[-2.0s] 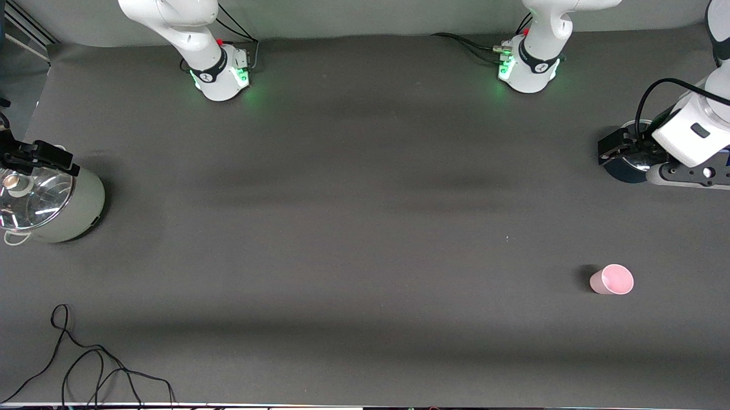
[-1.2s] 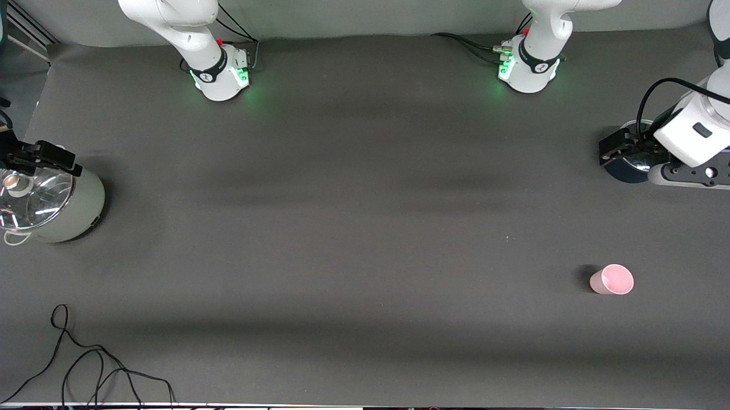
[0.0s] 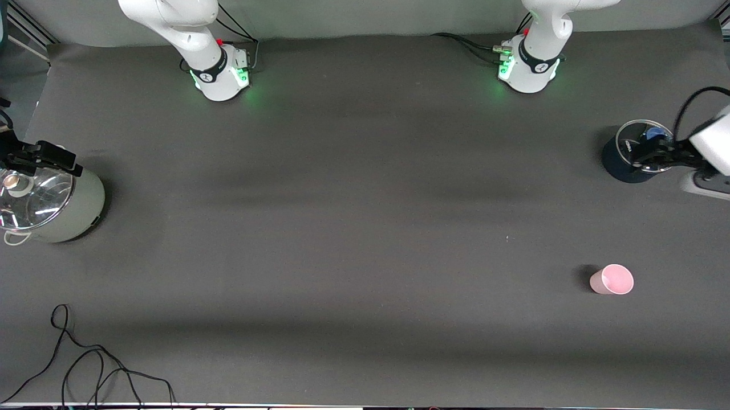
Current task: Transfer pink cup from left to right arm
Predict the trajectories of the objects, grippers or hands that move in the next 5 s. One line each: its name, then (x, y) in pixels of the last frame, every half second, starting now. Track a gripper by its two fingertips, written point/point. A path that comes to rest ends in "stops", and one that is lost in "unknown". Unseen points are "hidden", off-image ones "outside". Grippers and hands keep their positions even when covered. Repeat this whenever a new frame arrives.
robot's left gripper: (634, 170)/(685, 180) (702, 194)/outside (714, 205)/outside (677, 228)/(698, 259) (651, 243)/(671, 272) (634, 250)/(655, 278) (624, 254)/(645, 282) (612, 260)/(632, 288) (602, 265)/(622, 293) (594, 269)/(614, 297) (592, 274)/(606, 294)

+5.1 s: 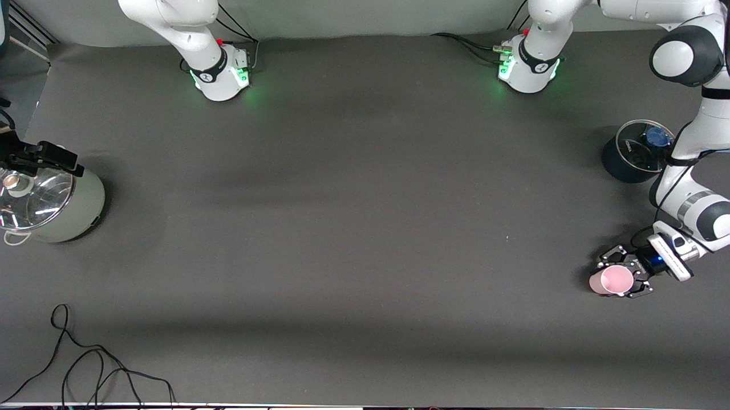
pink cup: (611, 280) (628, 289) (644, 298) (589, 312) (505, 308) (438, 260) (371, 211) (352, 185) (354, 189) (354, 199) (354, 201)
robot's left gripper: (592, 275)/(606, 294) (600, 279)/(614, 299) (618, 287)/(632, 310) (565, 299)/(580, 324) (480, 297)/(499, 322) (388, 242)/(409, 265) (352, 208)/(374, 228) (334, 184)/(357, 206) (335, 188)/(358, 209) (339, 203)/(361, 222) (339, 201)/(362, 220)
robot's right gripper: (37, 172)/(80, 173) (37, 172)/(80, 173) (37, 172)/(80, 173) (37, 172)/(80, 173) (41, 173)/(83, 173) (80, 182)/(114, 179) (169, 187)/(205, 191) (224, 195)/(261, 200) (261, 195)/(299, 200) (291, 187)/(332, 188) (313, 209)/(354, 210)

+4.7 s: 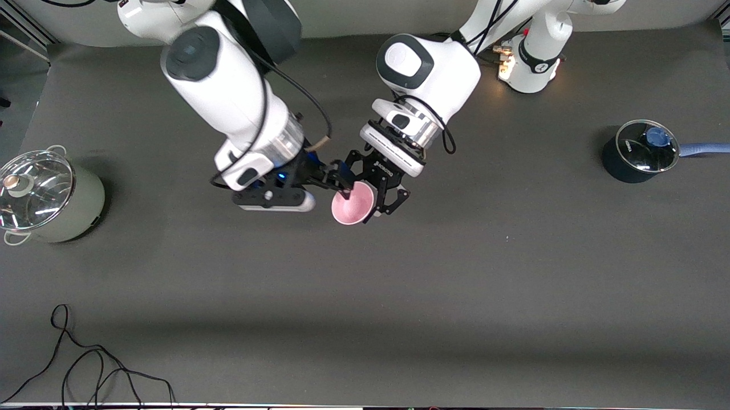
pink cup: (355, 203) (354, 200) (351, 201) (335, 214) (288, 230) (229, 244) (181, 256) (195, 255) stops
robot's left gripper: (339, 203)/(362, 222) (338, 201)/(362, 220) (336, 199)/(359, 218) (336, 194)/(371, 221) (363, 216)/(401, 241) (485, 287)/(530, 299) (576, 316)/(619, 322) (613, 321)/(648, 333) (625, 307)/(651, 324) (636, 261)/(671, 277) (637, 206)/(679, 214)
robot's right gripper: (305, 195)/(346, 196) (318, 213)/(351, 214) (336, 213)/(342, 213) (323, 222)/(325, 222) (237, 226)/(239, 227) (144, 241)/(147, 241) (168, 258)/(170, 258) (182, 257)/(184, 257) (173, 249)/(188, 249) (108, 200)/(143, 197) (36, 173)/(76, 172)

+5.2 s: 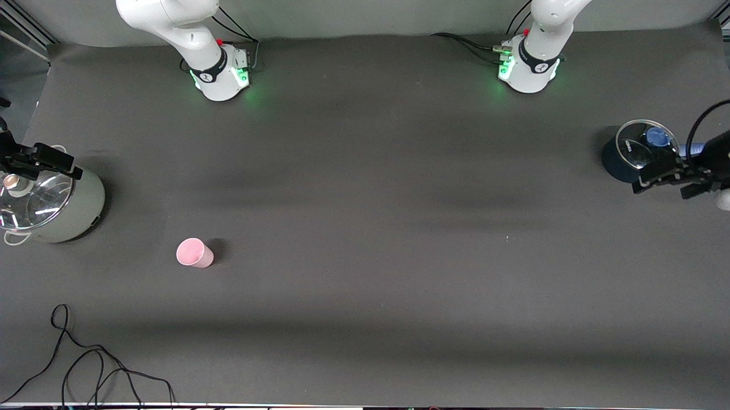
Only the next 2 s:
robot's left gripper: (634, 190)/(679, 195) (628, 175)/(675, 178) (611, 177)/(660, 182) (611, 178)/(660, 182) unknown

